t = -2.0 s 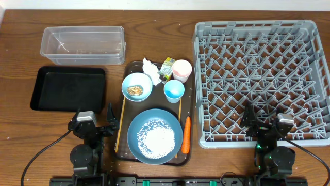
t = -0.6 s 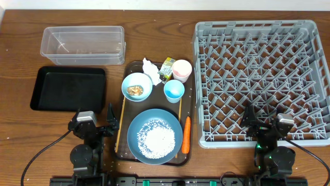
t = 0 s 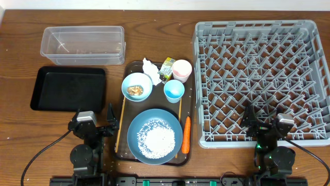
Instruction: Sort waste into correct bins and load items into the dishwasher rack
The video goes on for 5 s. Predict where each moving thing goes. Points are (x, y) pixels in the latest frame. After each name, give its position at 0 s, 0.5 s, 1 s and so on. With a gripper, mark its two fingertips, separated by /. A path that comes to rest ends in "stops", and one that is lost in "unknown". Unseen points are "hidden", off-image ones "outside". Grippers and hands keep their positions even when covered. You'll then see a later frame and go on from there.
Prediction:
large blue plate: (155, 136) (155, 136) (155, 136) (155, 136) (155, 136) (155, 136) (155, 136) (155, 136) (155, 136) (155, 136) (145, 130)
white rice: (157, 139) (157, 139) (157, 139) (157, 139) (157, 139) (157, 139) (157, 139) (157, 139) (157, 139) (157, 139) (147, 133)
robot's left gripper: (83, 108)/(110, 105) (83, 108)/(110, 105) (83, 108)/(110, 104) (73, 93)/(103, 90) (72, 73)/(103, 71) (109, 75)/(134, 75) (149, 99)/(170, 106) (169, 133)/(188, 143) (172, 139)/(188, 151) (174, 146)/(185, 157) (163, 135)/(172, 143)
robot's right gripper: (249, 103)/(276, 107) (250, 102)/(277, 106) (255, 99)/(285, 103) (260, 87)/(295, 88) (252, 67)/(285, 63) (240, 59)/(268, 55) (239, 59)/(268, 56) (237, 64)/(263, 62) (236, 68)/(262, 67) stops

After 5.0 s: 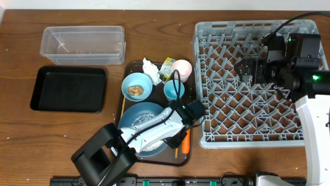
large blue plate: (145, 130) (141, 128) (137, 123) (131, 121) (121, 109) (103, 95) (87, 82) (76, 72) (68, 66) (63, 63) (59, 60)
white rice: (147, 133) (142, 129) (140, 124) (134, 122) (125, 111) (113, 103) hidden hidden hidden hidden (67, 81)
robot's left gripper: (163, 135)/(172, 143) (159, 131)/(166, 136) (160, 134)/(161, 134) (154, 137)/(154, 137) (153, 121)/(154, 122) (131, 96)/(131, 96) (114, 76)/(115, 76) (106, 65)/(107, 65) (90, 58)/(91, 57) (78, 52)/(78, 52) (70, 48)/(70, 47)

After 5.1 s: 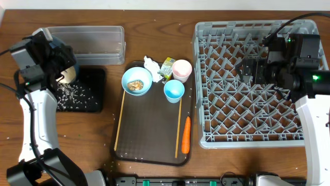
large blue plate: (58, 59) (57, 61) (55, 63) (51, 66) (48, 69) (48, 69) (44, 75) (44, 76) (72, 65) (107, 52) (126, 78)
white rice: (67, 81) (66, 86) (67, 92) (67, 95) stops
robot's left gripper: (70, 48)/(71, 47) (66, 52)/(67, 51) (64, 55)/(64, 55) (51, 60)/(51, 60) (50, 63)/(50, 63) (51, 65)/(51, 64) (43, 68)/(43, 67) (46, 67)/(46, 67) (59, 61)/(59, 61) (113, 52)/(114, 52) (150, 76)/(151, 76)

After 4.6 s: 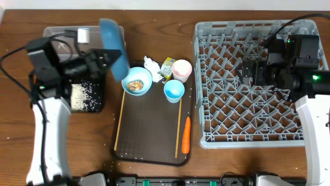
large blue plate: (114, 50) (129, 85) (141, 115) (144, 122) (151, 126) stops
small light blue bowl: (137, 81) (137, 81) (137, 81) (137, 81) (137, 81) (137, 81) (137, 81) (137, 81) (137, 82) (112, 64) (77, 68)
robot's left gripper: (123, 51)/(123, 52) (154, 88)/(154, 88) (168, 125)/(169, 126) (171, 134)/(171, 134) (161, 135)/(178, 145) (151, 85)/(172, 93) (141, 76)/(158, 83) (147, 84)/(157, 88) (152, 86)/(153, 86) (135, 64)/(135, 64) (84, 61)/(85, 61)

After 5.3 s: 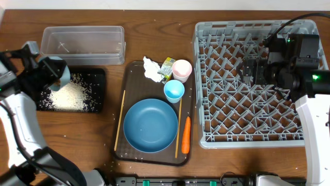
small light blue bowl: (55, 73) (62, 75) (63, 76) (60, 74) (60, 74) (92, 56) (120, 45) (127, 66) (135, 84) (137, 92) (137, 92)
brown food scrap: (57, 81) hidden hidden hidden (63, 96) hidden hidden (63, 96) stops
robot's left gripper: (64, 62)/(64, 62) (65, 68)/(65, 68) (63, 69)/(63, 68) (60, 65)/(60, 65) (57, 63)/(57, 63) (77, 37)/(77, 37) (133, 45)/(133, 45) (149, 73)/(149, 73) (148, 86)/(149, 87) (145, 93)/(157, 98) (146, 54)/(164, 60)

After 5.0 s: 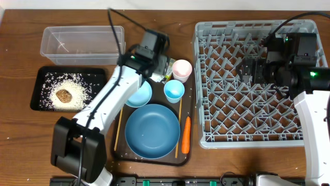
crumpled white napkin: (153, 69) (153, 69) (153, 71) (153, 71) (153, 72) (140, 45) (104, 32) (105, 47) (105, 50) stops
robot's left gripper: (146, 54)/(164, 60) (145, 52)/(163, 58) (148, 65)/(164, 71) (153, 70)/(160, 73) (155, 73)/(156, 73) (134, 41)/(135, 41) (99, 29)/(103, 29) (94, 37)/(119, 37) (138, 51)/(160, 58) (147, 59)/(168, 67) (147, 60)/(168, 69)

